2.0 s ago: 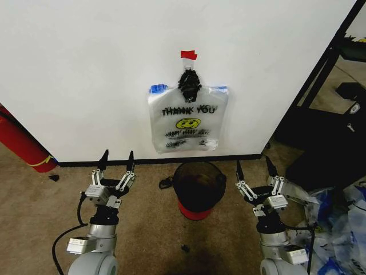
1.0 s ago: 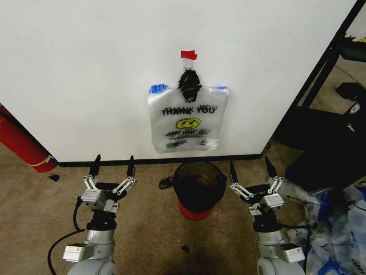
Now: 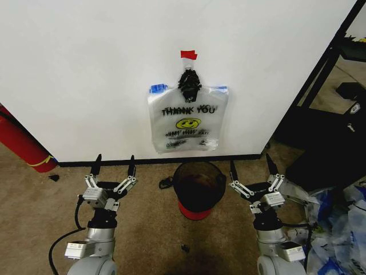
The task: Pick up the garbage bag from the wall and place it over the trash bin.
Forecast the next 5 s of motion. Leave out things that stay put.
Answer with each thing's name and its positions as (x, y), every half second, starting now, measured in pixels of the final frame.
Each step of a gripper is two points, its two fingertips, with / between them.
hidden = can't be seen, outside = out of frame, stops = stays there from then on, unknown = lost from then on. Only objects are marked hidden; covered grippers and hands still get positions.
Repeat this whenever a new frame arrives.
robot's left gripper: (101, 156)/(131, 157) (101, 153)/(132, 156) (104, 150)/(136, 154) (100, 151)/(132, 153) (114, 154)/(144, 158) (115, 158)/(144, 163) (113, 160)/(142, 164) (120, 162)/(147, 166) (117, 162)/(145, 165) (114, 162)/(141, 164) (113, 159)/(141, 162)
robot's right gripper: (264, 156)/(233, 162) (266, 155)/(234, 161) (275, 151)/(241, 156) (271, 154)/(238, 160) (257, 139)/(234, 139) (208, 123)/(198, 116) (197, 106)/(186, 102) (195, 96)/(188, 93) (192, 96)/(191, 96) (189, 107)/(189, 107) (191, 134)/(191, 134)

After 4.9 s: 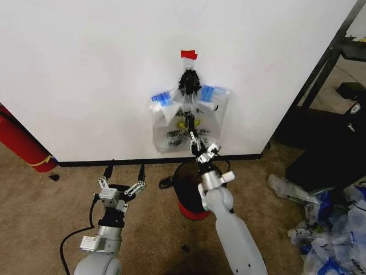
translucent plastic bag with smiley print: (188, 121) (195, 129) (198, 142) (202, 149) (206, 154) (203, 139) (200, 136) (195, 133) (193, 130) stops
robot's left gripper: (114, 160)/(142, 163) (112, 159)/(140, 162) (107, 158)/(136, 160) (105, 158)/(134, 160) (104, 159)/(133, 160) (108, 159)/(136, 161) (114, 146)/(142, 152) (130, 139)/(157, 150) (157, 123)/(179, 140) (177, 128)/(195, 144) (194, 128)/(206, 144)
robot's right gripper: (190, 128)/(190, 128) (198, 149)/(198, 149) (207, 171)/(206, 171) (210, 187)/(210, 187) (223, 199)/(223, 199) (225, 162)/(225, 162) (214, 158)/(214, 158) (211, 167)/(207, 171) (214, 179)/(199, 192) (223, 169)/(202, 182) (235, 163)/(212, 174)

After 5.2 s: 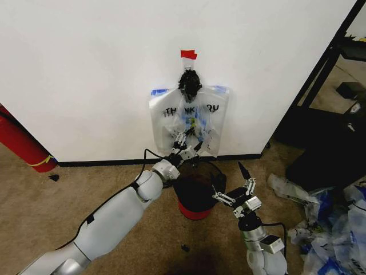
robot's left gripper: (193, 129)/(201, 141) (181, 127)/(190, 138) (180, 130)/(183, 134) (184, 128)/(184, 128) (194, 129)/(194, 129) (196, 131)/(196, 131) (201, 130)/(201, 130) (198, 130)/(198, 130) (197, 131)/(197, 131) (196, 133)/(196, 133) (194, 134)/(194, 134)
robot's right gripper: (237, 164)/(213, 175) (234, 165)/(211, 176) (233, 167)/(210, 179) (234, 167)/(211, 177) (246, 152)/(226, 159) (249, 133)/(227, 142) (228, 122)/(214, 141) (208, 121)/(202, 140) (207, 127)/(201, 145) (218, 120)/(212, 130) (223, 128)/(223, 128)

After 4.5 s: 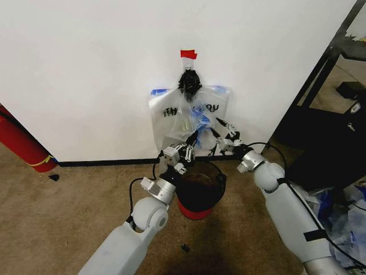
translucent plastic bag with smiley print: (190, 136) (191, 135) (190, 135) (186, 136) (183, 136) (187, 134) (190, 133) (193, 137) (196, 140) (195, 147) (197, 142)
robot's left gripper: (196, 133)/(196, 133) (194, 134)/(194, 134) (193, 135)/(193, 135) (191, 135)/(191, 135) (185, 135)/(185, 135) (185, 135)/(185, 135) (185, 138)/(185, 138) (161, 142)/(161, 142) (151, 153)/(151, 153) (151, 154)/(152, 154) (148, 142)/(148, 142)
robot's right gripper: (218, 120)/(212, 130) (223, 128)/(223, 128) (218, 128)/(214, 130) (213, 123)/(203, 137) (204, 120)/(197, 138) (206, 123)/(202, 131) (217, 132)/(217, 132) (220, 131)/(220, 131) (236, 151)/(236, 151) (236, 153)/(236, 153) (243, 141)/(243, 141)

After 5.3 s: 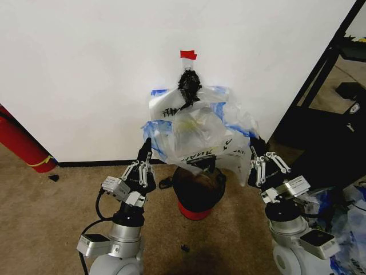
translucent plastic bag with smiley print: (201, 143) (197, 156) (195, 162) (195, 166) (197, 171) (200, 172) (201, 173) (201, 180) (201, 188) (198, 194) (199, 192)
robot's left gripper: (148, 140)/(148, 140) (151, 147)/(151, 147) (157, 155)/(157, 155) (164, 167)/(165, 167) (167, 177)/(167, 177) (163, 179)/(164, 179) (168, 178)/(168, 178) (167, 194)/(167, 194) (164, 206)/(164, 206) (158, 207)/(158, 207) (158, 209)/(158, 209)
robot's right gripper: (252, 134)/(252, 134) (241, 148)/(240, 148) (233, 154)/(233, 154) (229, 168)/(229, 168) (233, 177)/(232, 177) (240, 175)/(240, 175) (239, 179)/(239, 179) (238, 192)/(237, 192) (236, 201)/(235, 201) (231, 198)/(231, 198) (235, 188)/(235, 188)

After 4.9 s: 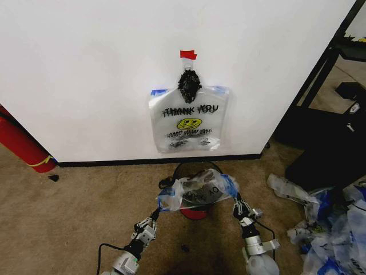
translucent plastic bag with smiley print: (199, 191) (200, 194) (206, 194) (208, 196) (209, 198) (209, 198) (209, 198) (209, 198) (209, 200) (206, 196) (206, 199)
black mesh trash bin with red base: (198, 190) (198, 190) (198, 190) (198, 190) (198, 190) (198, 190) (198, 190) (198, 190) (198, 190) (192, 188) (189, 197)
robot's left gripper: (157, 208)/(157, 208) (158, 206)/(158, 206) (156, 201)/(165, 207) (148, 203)/(165, 218) (145, 191)/(166, 207) (150, 166)/(170, 176) (170, 155)/(186, 165) (178, 162)/(192, 172) (183, 167)/(190, 171) (178, 171)/(178, 171) (162, 186)/(162, 186)
robot's right gripper: (234, 189)/(234, 189) (232, 189)/(231, 189) (251, 189)/(243, 190) (266, 193)/(244, 202) (243, 197)/(225, 216) (271, 142)/(246, 147) (314, 136)/(287, 127) (329, 143)/(299, 134) (318, 147)/(287, 139) (307, 148)/(277, 141) (299, 149)/(270, 143)

